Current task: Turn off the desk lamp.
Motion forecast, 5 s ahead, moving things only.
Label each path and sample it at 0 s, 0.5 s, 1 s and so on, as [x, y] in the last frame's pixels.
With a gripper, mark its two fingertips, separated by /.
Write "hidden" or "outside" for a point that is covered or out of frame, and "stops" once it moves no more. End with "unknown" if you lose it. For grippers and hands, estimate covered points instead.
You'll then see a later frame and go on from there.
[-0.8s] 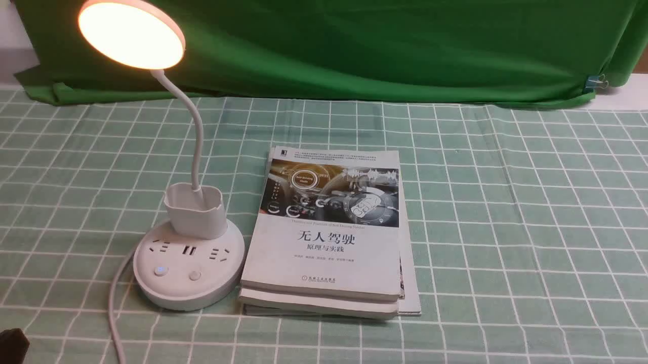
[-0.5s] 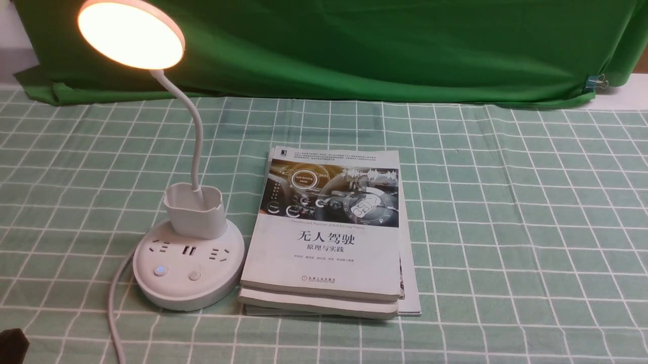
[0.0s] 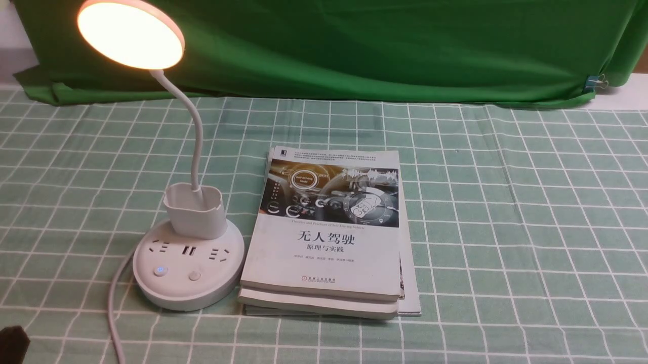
robot's left gripper: [14, 335]/[14, 335] outside [65, 287]/[65, 287] [158, 293]/[158, 293] [196, 263]/[196, 263] [194, 271]/[194, 271] [193, 269]/[193, 269] [194, 272]/[194, 272] [189, 253]/[189, 253] [193, 265]/[193, 265] [188, 257]/[188, 257]

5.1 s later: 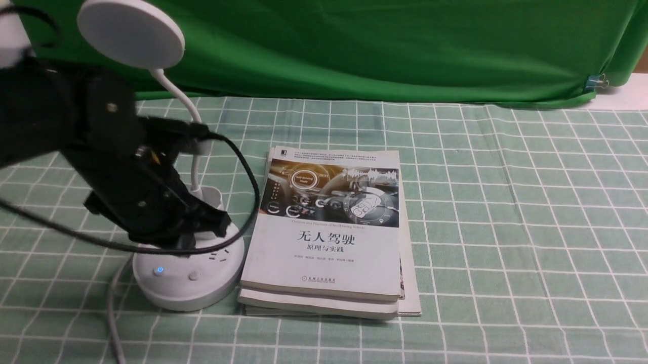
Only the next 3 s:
robot's left gripper: [185, 245]/[185, 245] [110, 230]/[110, 230] [78, 280]/[78, 280] [73, 302]/[73, 302] [21, 327]/[21, 327] [28, 337]/[28, 337] [28, 337]/[28, 337]

